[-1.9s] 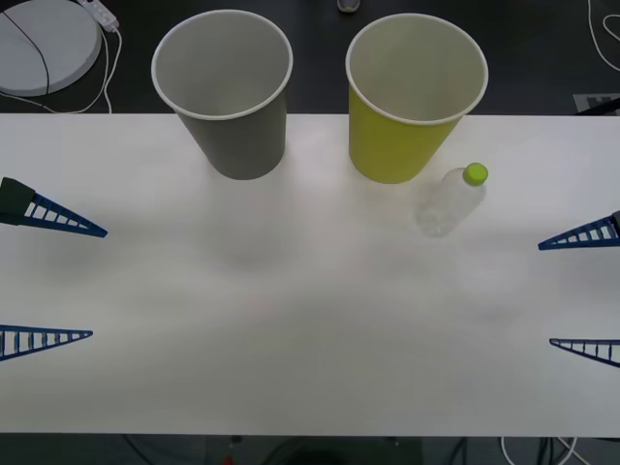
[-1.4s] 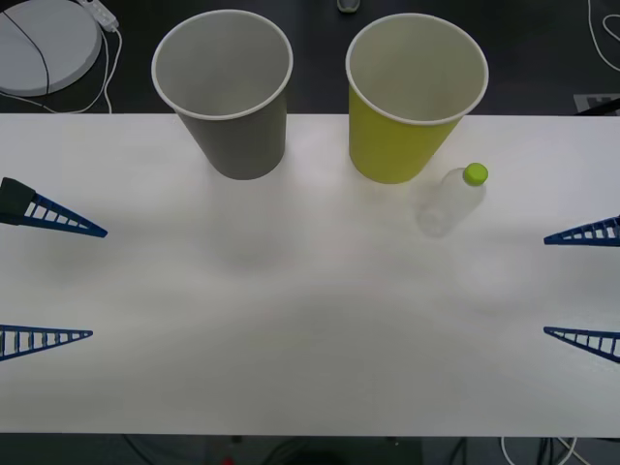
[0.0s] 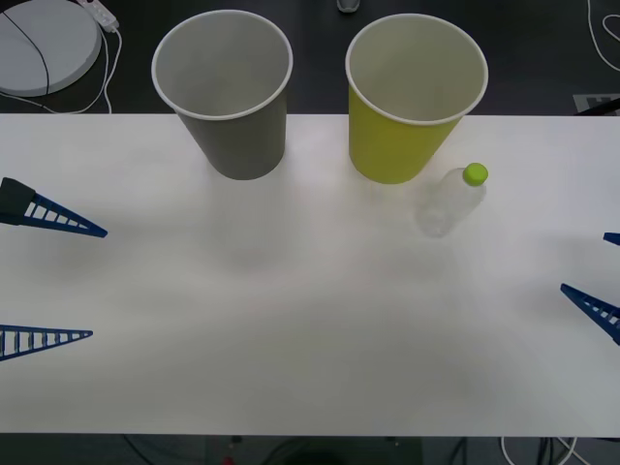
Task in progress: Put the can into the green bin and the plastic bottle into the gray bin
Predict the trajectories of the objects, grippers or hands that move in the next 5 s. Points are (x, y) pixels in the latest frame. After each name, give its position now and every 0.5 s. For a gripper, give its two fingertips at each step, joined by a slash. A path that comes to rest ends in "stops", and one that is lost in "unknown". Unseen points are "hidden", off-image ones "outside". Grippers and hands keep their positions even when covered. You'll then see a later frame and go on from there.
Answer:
robot's right gripper: (565, 288)/(605, 240) (549, 278)/(590, 231) (518, 270)/(556, 226) (486, 250)/(523, 205) (460, 233)/(499, 192) (441, 223)/(482, 183) (430, 217)/(471, 178) (425, 215)/(465, 176) (427, 208)/(454, 183) (437, 196)/(441, 193) (440, 195)/(443, 192)

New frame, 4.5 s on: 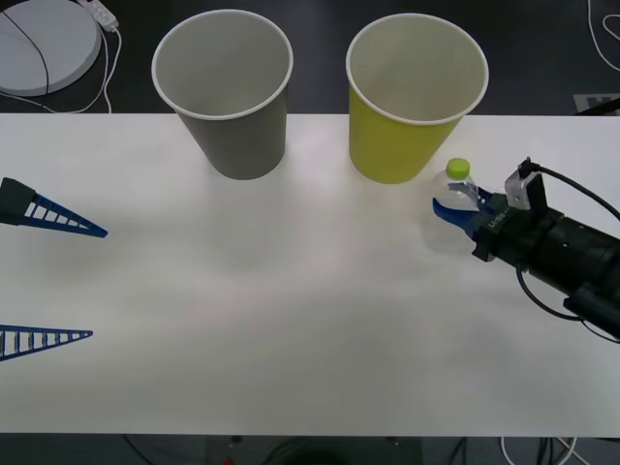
clear plastic bottle with green cap: (449, 205) (453, 206) (466, 208) (486, 210) (508, 206) (525, 187) (542, 151) (553, 110) (537, 74) (500, 50) (435, 36)
robot's right gripper: (437, 196)/(441, 193) (439, 195)/(443, 192) (453, 198)/(456, 195) (472, 201)/(475, 197) (490, 195)/(493, 192) (503, 175)/(506, 172) (518, 139)/(520, 134) (531, 99)/(533, 94) (506, 45)/(509, 41) (469, 6)/(472, 2) outside

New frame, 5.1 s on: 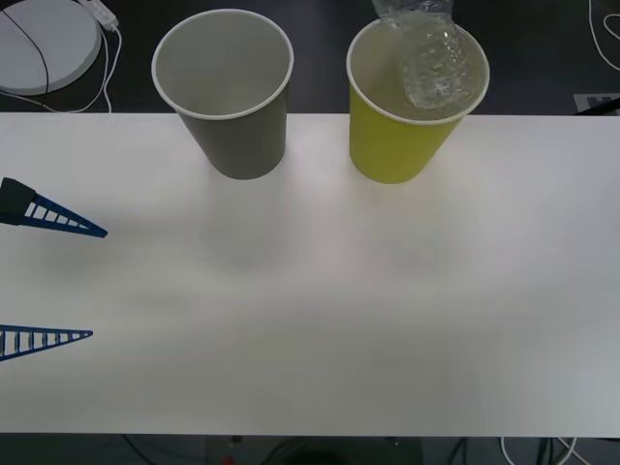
clear plastic bottle with green cap: (426, 34) (383, 26) (349, 22) (305, 20) (270, 21) (237, 21) (235, 21) (234, 25) (243, 79) (247, 87) (246, 87)

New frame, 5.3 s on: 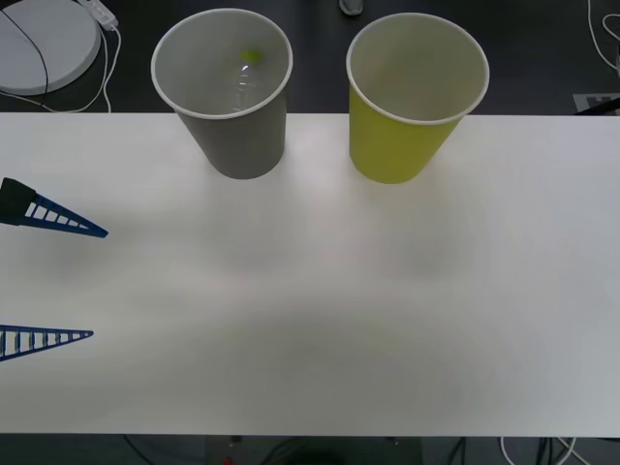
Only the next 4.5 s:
robot's right gripper: outside (238, 15)/outside (296, 46)/outside (354, 95)/(364, 30) (404, 149)/(406, 75) (459, 200)/(455, 120) (496, 249)/(492, 169) (519, 294)/(514, 211) (535, 321)/(529, 234) (540, 322)/(534, 234)

